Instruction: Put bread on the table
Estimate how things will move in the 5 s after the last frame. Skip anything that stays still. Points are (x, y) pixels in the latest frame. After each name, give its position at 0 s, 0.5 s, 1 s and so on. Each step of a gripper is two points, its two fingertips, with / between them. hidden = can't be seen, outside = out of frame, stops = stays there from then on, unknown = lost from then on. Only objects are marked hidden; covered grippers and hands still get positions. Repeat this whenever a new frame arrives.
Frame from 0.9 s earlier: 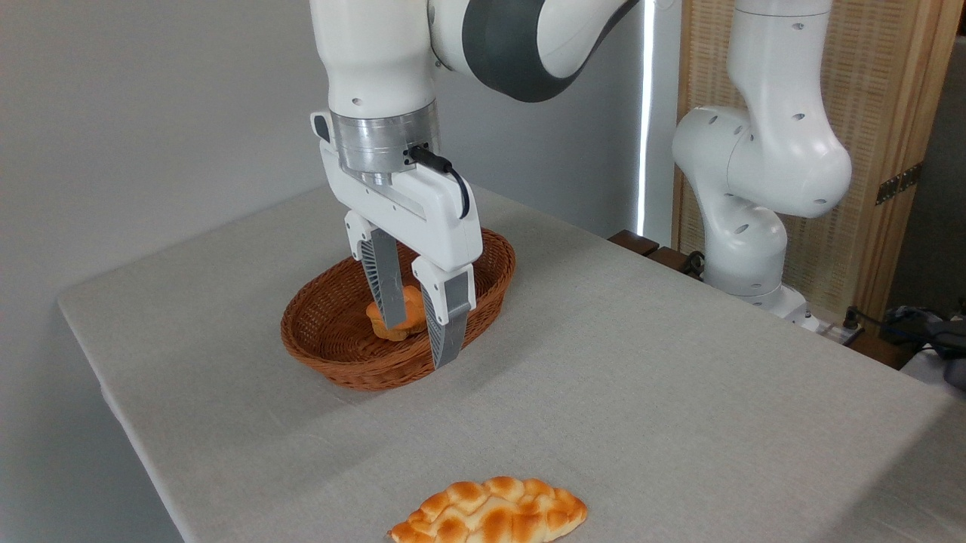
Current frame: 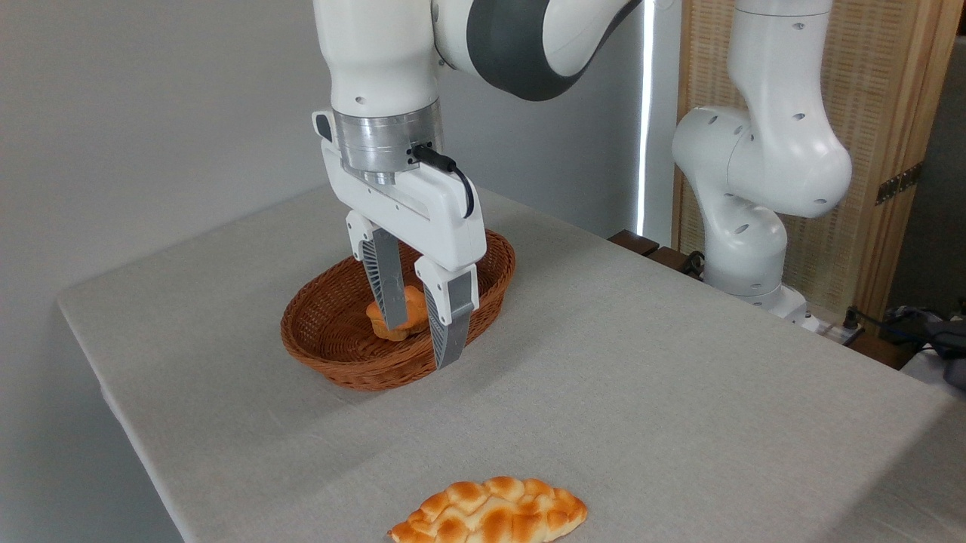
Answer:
small round orange bread muffin: (398, 312) (398, 312) (398, 312) (398, 312) (399, 312) (400, 313) (400, 314) (399, 314) (393, 310) (382, 301) (390, 300)
robot gripper: (394, 327)/(441, 368) (383, 316)/(424, 357) (372, 299)/(408, 333) (376, 280)/(404, 313) (383, 280)/(410, 314) (386, 287)/(412, 321) (388, 291)/(414, 326) (391, 295)/(409, 319) (386, 292)/(401, 310) (374, 281)/(389, 300) (375, 278)/(398, 298)

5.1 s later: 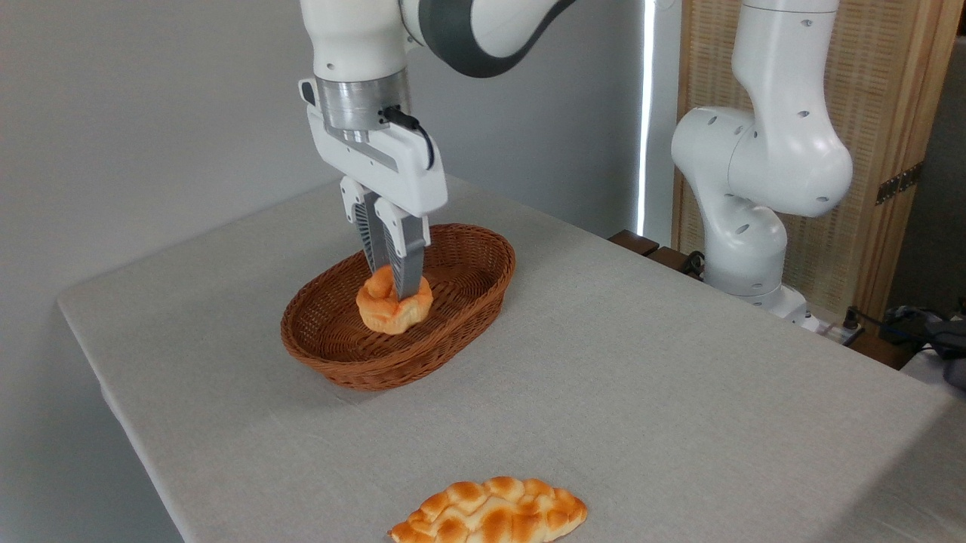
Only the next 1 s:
small round orange bread muffin: (394, 300) (438, 347) (471, 373)
robot gripper: (377, 278)/(401, 299) (415, 323)/(448, 345) (447, 350)/(485, 376)

